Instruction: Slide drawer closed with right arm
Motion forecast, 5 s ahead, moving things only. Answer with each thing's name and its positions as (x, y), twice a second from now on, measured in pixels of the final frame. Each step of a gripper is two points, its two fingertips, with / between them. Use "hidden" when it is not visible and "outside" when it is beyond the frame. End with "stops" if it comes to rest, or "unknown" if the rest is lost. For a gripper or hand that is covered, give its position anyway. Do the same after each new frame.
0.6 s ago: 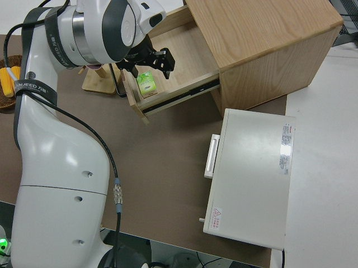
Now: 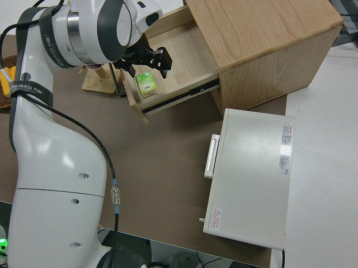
wooden drawer with black handle: (167, 63) (167, 63) (167, 63) (167, 63) (167, 63) (167, 63) (167, 63) (167, 63) (174, 60) (185, 55) (199, 49)
small green box: (147, 84) (147, 84) (147, 84) (147, 84) (147, 84) (147, 84) (147, 84) (147, 84) (154, 81) (165, 76) hidden
black robot gripper: (133, 76)/(164, 78) (140, 79)/(158, 79) (147, 81)/(152, 81) (130, 80)/(133, 80) (103, 83)/(105, 82) (85, 87)/(87, 86) (93, 90)/(95, 89) (101, 93)/(103, 92) (113, 91)/(115, 90) (127, 86)/(129, 85) (144, 82)/(146, 81)

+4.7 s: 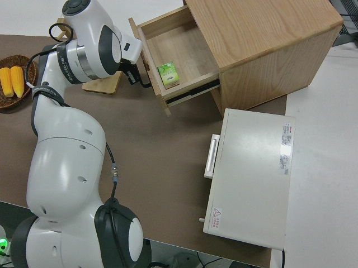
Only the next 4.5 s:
wooden drawer with black handle: (189, 54) (205, 47) (220, 41) (235, 35) (240, 33) stops
black robot gripper: (131, 84)/(134, 83) (150, 81)/(152, 80) (169, 78)/(171, 77) (187, 75)/(189, 74) (191, 75)/(193, 74) (182, 76)/(184, 75) (158, 77)/(160, 76) (134, 77)/(136, 77) (127, 80)/(134, 80) (125, 83)/(137, 83)

